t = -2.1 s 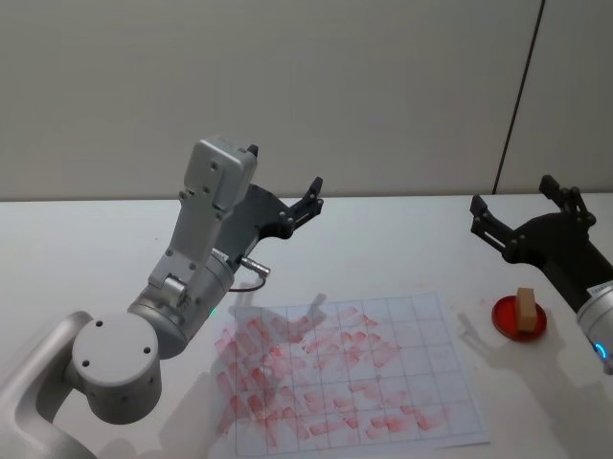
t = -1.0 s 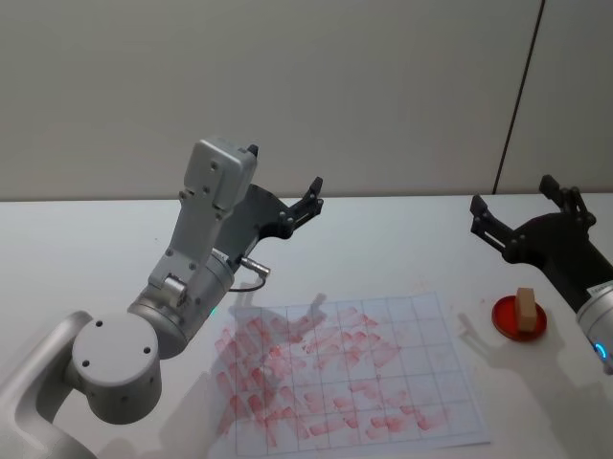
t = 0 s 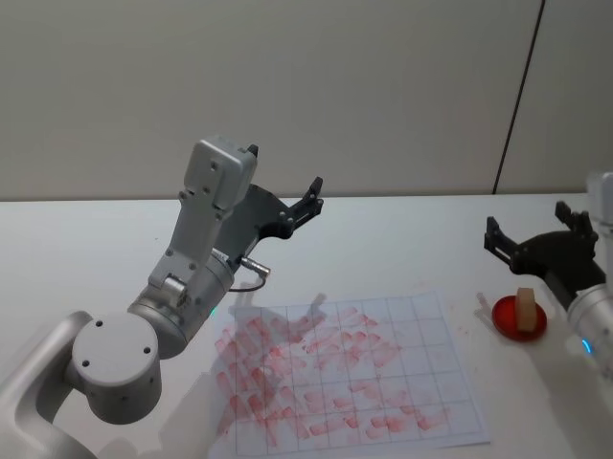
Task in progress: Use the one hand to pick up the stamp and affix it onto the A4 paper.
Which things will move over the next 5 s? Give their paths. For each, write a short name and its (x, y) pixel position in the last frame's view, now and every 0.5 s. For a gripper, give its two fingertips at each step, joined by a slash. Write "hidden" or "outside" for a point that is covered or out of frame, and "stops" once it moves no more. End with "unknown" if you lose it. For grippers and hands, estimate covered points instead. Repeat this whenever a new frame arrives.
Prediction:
wooden stamp: (526, 310) (526, 310) (526, 310) (526, 310) (526, 310) (528, 310) (532, 311) (535, 313) (532, 297) (527, 272) (492, 268)
robot's right gripper: (491, 226)/(555, 211) (490, 254)/(553, 242) (490, 274)/(552, 263) (484, 295)/(546, 284) (482, 303)/(541, 293) (504, 305)/(536, 301) (522, 307)/(537, 306) (524, 313)/(538, 312) (523, 309)/(537, 309) (515, 269)/(530, 268) (476, 269)/(490, 266)

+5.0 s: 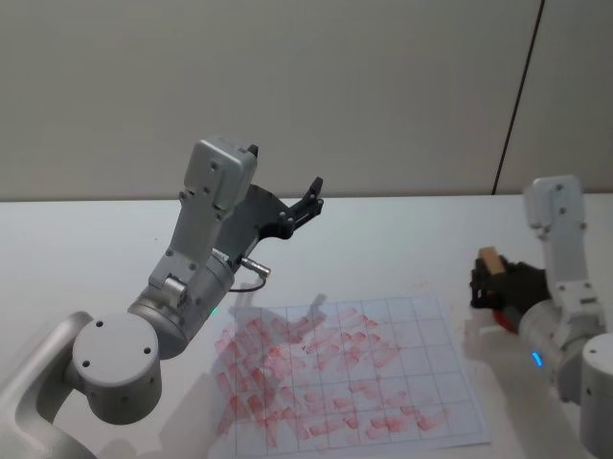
wooden stamp: (492, 268) (442, 295) (428, 302) (418, 310) (422, 314) (429, 301) (442, 249) (461, 225) (496, 252) (522, 276) (530, 289)
robot's right gripper: (476, 269)/(490, 266) (429, 296)/(442, 292) (409, 309)/(422, 304) (408, 315)/(420, 311) (414, 323)/(427, 318) (420, 313)/(432, 309) (427, 247)/(441, 245) (448, 225)/(462, 223) (484, 255)/(498, 253) (513, 281)/(527, 279) (515, 291)/(537, 288)

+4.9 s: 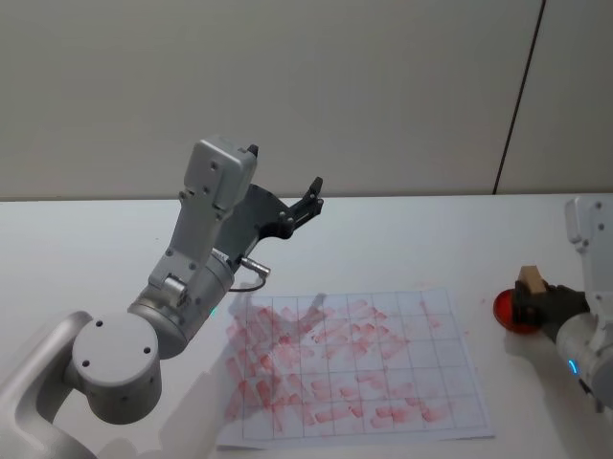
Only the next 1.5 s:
wooden stamp: (532, 287) (526, 299) stops
robot's right gripper: (518, 289)/(534, 287) (502, 285)/(546, 280) (502, 255)/(564, 245) unknown

